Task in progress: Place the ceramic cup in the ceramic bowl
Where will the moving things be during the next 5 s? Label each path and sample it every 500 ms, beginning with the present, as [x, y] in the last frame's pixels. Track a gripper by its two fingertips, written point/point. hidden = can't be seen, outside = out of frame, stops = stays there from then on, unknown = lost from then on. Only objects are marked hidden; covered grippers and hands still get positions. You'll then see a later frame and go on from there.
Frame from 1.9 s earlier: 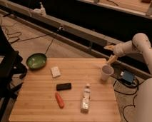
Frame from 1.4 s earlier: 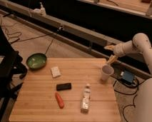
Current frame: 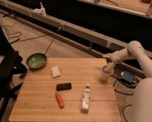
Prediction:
white ceramic cup: [107, 73] [106, 72] [105, 71] [103, 68] [98, 58] [90, 51] [83, 50] [81, 50] [82, 49] [75, 49] [65, 50]
robot's right gripper: [105, 71]/[104, 58] [104, 72]/[103, 61] [103, 69]/[103, 64] [103, 65]/[103, 62] [99, 55]/[99, 52] [90, 48]/[90, 44] [82, 47]/[81, 44] [81, 48]/[80, 45] [81, 48]/[80, 44] [79, 43]/[78, 40] [67, 48]/[65, 44]

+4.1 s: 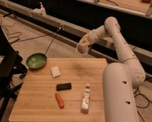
white ceramic cup: [82, 48] [73, 49] [63, 50] [55, 51] [51, 50] [50, 50] [49, 50] [46, 54] [43, 57] [42, 58] [41, 59]
robot's right gripper: [82, 47]/[81, 43] [77, 44]/[75, 40] [64, 49]/[62, 45] [53, 49]/[51, 45] [49, 48]/[47, 44] [49, 48]/[47, 44] [48, 47]/[47, 44] [47, 53]/[45, 49] [43, 55]/[42, 51] [41, 56]/[40, 52] [40, 56]/[38, 52]

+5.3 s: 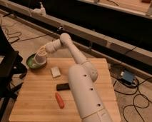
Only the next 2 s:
robot's right gripper: [40, 56]/[38, 53] [40, 56]/[39, 53] [39, 55]/[38, 51] [36, 57]/[34, 54] [39, 62]/[33, 51]

